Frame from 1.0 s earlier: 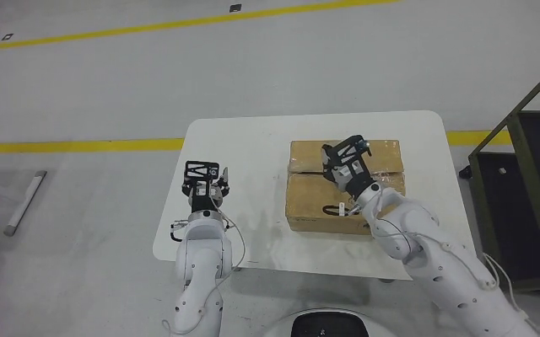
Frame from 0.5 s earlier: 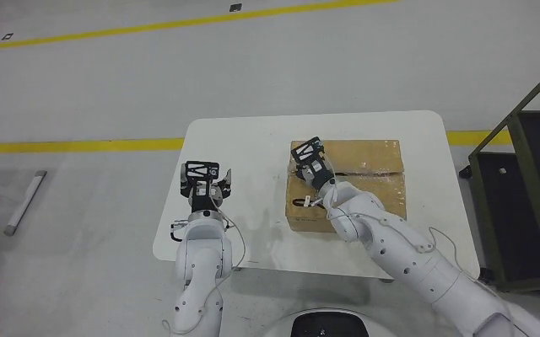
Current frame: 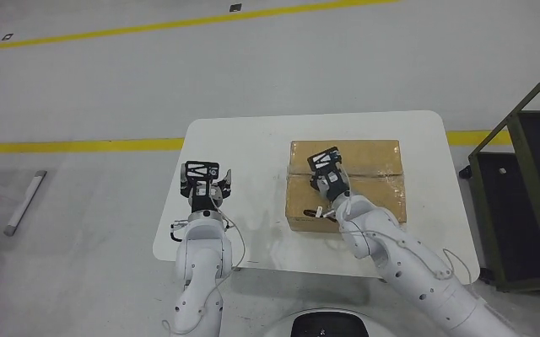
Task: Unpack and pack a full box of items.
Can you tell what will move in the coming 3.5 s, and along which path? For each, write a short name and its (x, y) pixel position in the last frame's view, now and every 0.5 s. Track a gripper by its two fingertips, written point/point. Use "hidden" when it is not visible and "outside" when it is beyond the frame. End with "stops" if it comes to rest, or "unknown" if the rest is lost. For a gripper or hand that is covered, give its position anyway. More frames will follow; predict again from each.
robot's left gripper: (179, 169)/(233, 173) (179, 169)/(233, 173) (179, 169)/(233, 173) (179, 169)/(233, 173) (179, 169)/(233, 173) (179, 169)/(233, 173) (180, 170)/(234, 173) (215, 170)/(256, 176)
robot's right gripper: (313, 163)/(313, 163) (335, 166)/(335, 165) (337, 146)/(338, 146) (367, 163)/(368, 163) (391, 163)/(391, 163) (360, 145)/(360, 145) (355, 156)/(356, 156) (461, 124)/(462, 124)

